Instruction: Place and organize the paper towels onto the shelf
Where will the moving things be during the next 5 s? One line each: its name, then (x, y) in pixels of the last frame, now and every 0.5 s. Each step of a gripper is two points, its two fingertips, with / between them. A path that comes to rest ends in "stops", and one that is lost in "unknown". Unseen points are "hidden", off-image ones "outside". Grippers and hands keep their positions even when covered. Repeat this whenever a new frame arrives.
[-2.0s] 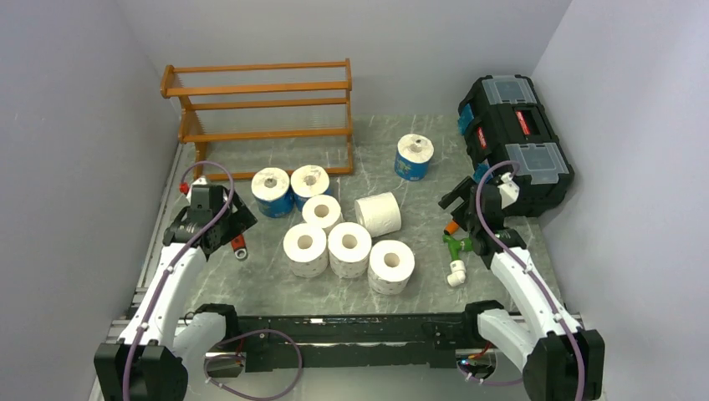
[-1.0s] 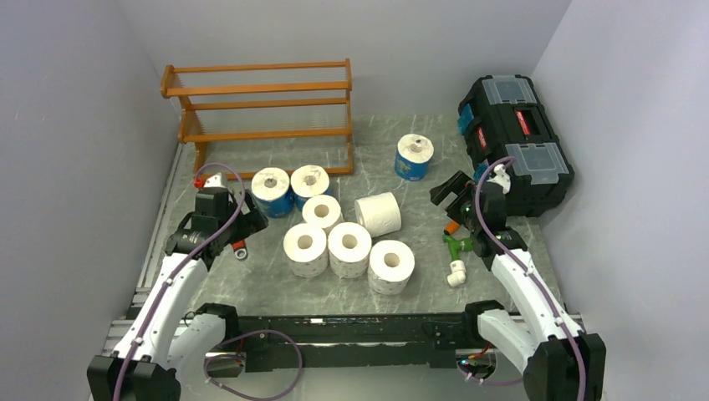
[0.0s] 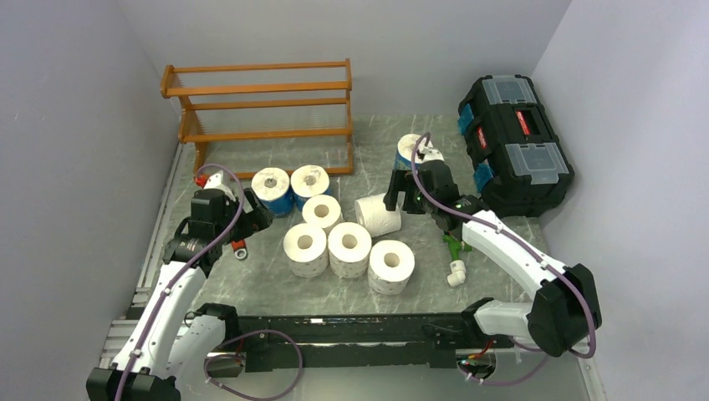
plain white paper roll: (378, 214) (378, 214) (378, 214) (378, 214) (380, 213) (397, 208) (399, 207) (400, 205) (401, 202) (403, 202) (407, 201)
robot's right gripper: (385, 199)/(414, 200) (363, 204)/(394, 196) (358, 208)/(389, 197) (358, 214)/(386, 202) (370, 208)/(398, 200) (385, 204)/(416, 199) (379, 206)/(410, 197) (383, 210)/(413, 200) (388, 211)/(416, 201) (391, 210)/(416, 201) (401, 203)/(425, 199)

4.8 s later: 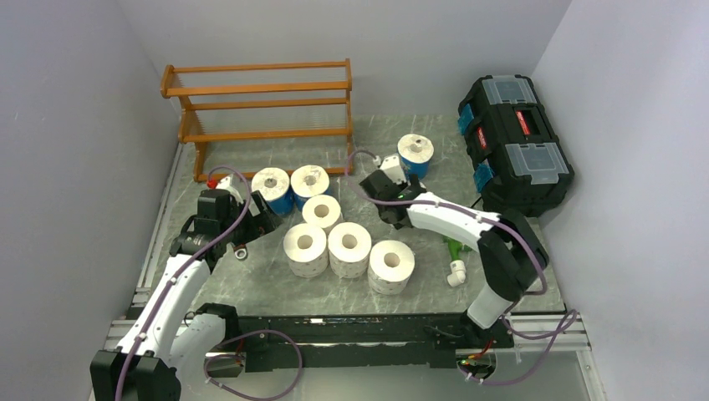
plain white paper roll: (404, 202) (414, 201) (418, 200) (417, 200) (417, 200) (417, 200) (417, 200) (417, 200) (417, 202) (415, 190) (388, 125)
robot's right gripper: (396, 207)/(420, 200) (411, 197)/(433, 199) (411, 198)/(436, 206) (406, 187)/(434, 193) (393, 185)/(420, 185) (394, 188)/(419, 187) (395, 187)/(418, 187) (396, 193)/(420, 192) (402, 194)/(414, 193) (403, 184)/(416, 183) (373, 111)/(387, 110)

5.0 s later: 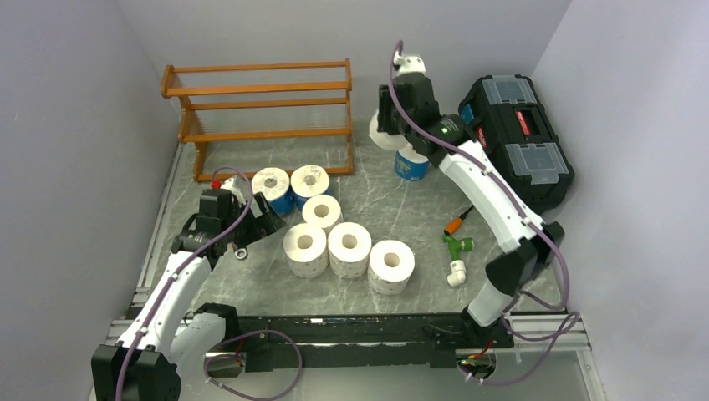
plain white paper roll: (390, 125) (372, 126) (355, 126) (338, 126) (329, 125) (323, 125) (322, 122) (322, 121) stops
robot's left gripper: (260, 235)/(285, 223) (260, 225)/(284, 212) (264, 193)/(285, 179) (271, 161)/(295, 154) (281, 143)/(308, 146) (294, 143)/(320, 149) (301, 135)/(325, 139) (304, 134)/(327, 137) stops
robot's right gripper: (380, 118)/(394, 117) (342, 114)/(355, 110) (334, 120)/(346, 116) (326, 123)/(338, 119) (318, 122)/(330, 118) (310, 125)/(322, 121) (309, 122)/(321, 119) (299, 118)/(322, 112) (299, 112)/(325, 105) (311, 103)/(342, 97) (352, 130)/(384, 127)

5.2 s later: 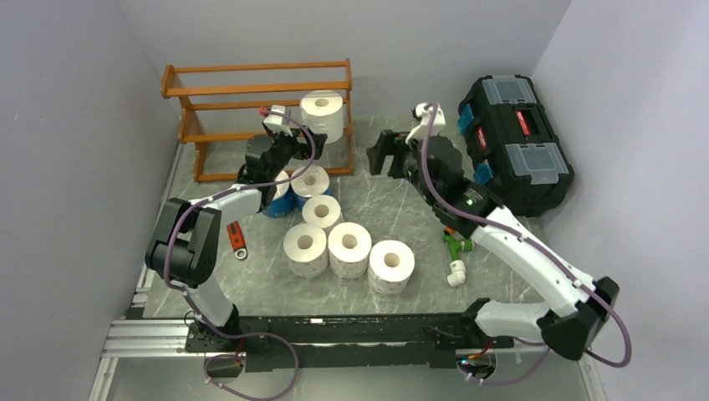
plain white paper roll: (322, 116) (323, 116) (324, 115) (326, 111) (327, 105) (327, 103) (327, 100) stops
robot's left gripper: (301, 130)/(326, 135) (301, 133)/(326, 138) (305, 121)/(330, 127) (308, 117)/(332, 121) (309, 113)/(333, 117) (308, 111)/(333, 116) (308, 108)/(333, 114) (305, 110)/(330, 116) (306, 119)/(323, 124) (316, 114)/(322, 116) (319, 110)/(324, 112)
robot's right gripper: (368, 149)/(399, 147) (389, 183)/(419, 181) (396, 197)/(426, 196) (397, 200)/(426, 199) (398, 204)/(427, 202) stops

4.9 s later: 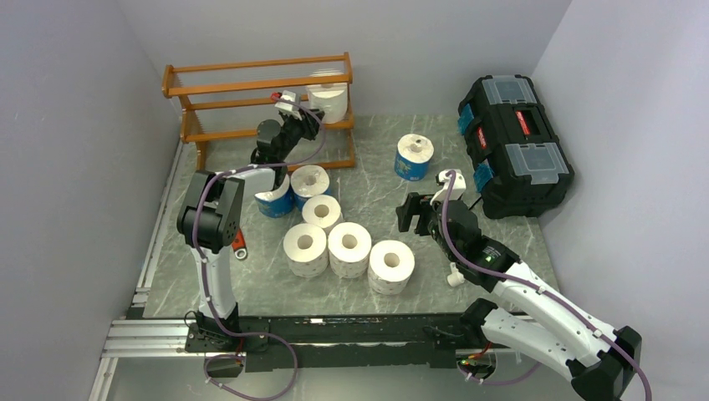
white patterned paper roll: (391, 267) (391, 267) (391, 267) (391, 267) (391, 267) (391, 267) (391, 267) (391, 267) (391, 267) (394, 258) (405, 231)
robot's left gripper: (319, 110)/(324, 112) (311, 123)/(322, 126) (275, 137)/(299, 138) (230, 203)/(261, 191) (246, 222)/(276, 213) (250, 229)/(280, 220) (252, 229)/(281, 220) (255, 231)/(284, 222) stops
robot's right gripper: (398, 208)/(427, 206) (398, 208)/(427, 206) (393, 209)/(422, 208) (385, 204)/(413, 200) (353, 213)/(378, 202) (360, 236)/(385, 226) (384, 252)/(412, 246) (396, 257)/(424, 256) (394, 258)/(418, 258) (397, 257)/(412, 258) (416, 226)/(429, 227)

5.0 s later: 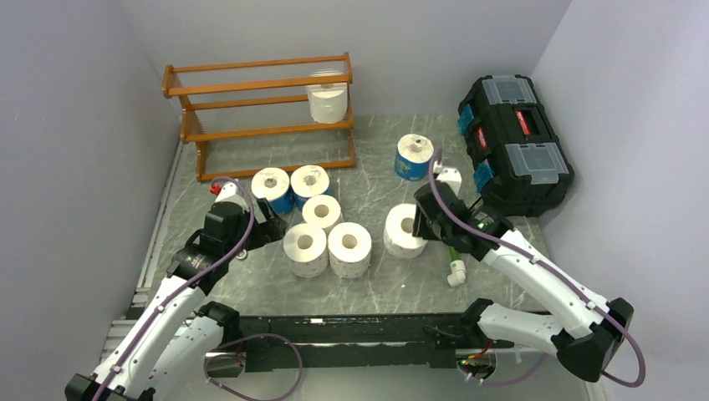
white patterned paper roll: (405, 230) (387, 184) (379, 181) stops
robot's left gripper: (258, 232)/(286, 223) (257, 233)/(285, 224) (256, 234)/(284, 224) (255, 234)/(284, 225) (255, 234)/(283, 224) (255, 234)/(284, 225) (252, 232)/(281, 222) (241, 227)/(270, 211) (247, 211)/(269, 191) (251, 215)/(272, 196) (255, 227)/(277, 209)
robot's right gripper: (417, 225)/(429, 226) (398, 175)/(409, 177) (386, 176)/(397, 178) (382, 172)/(393, 174) (374, 169)/(393, 172) (387, 145)/(410, 151) (399, 139)/(421, 145) (386, 146)/(407, 152) (375, 162)/(396, 166) (358, 187)/(380, 185) (327, 206)/(351, 198)

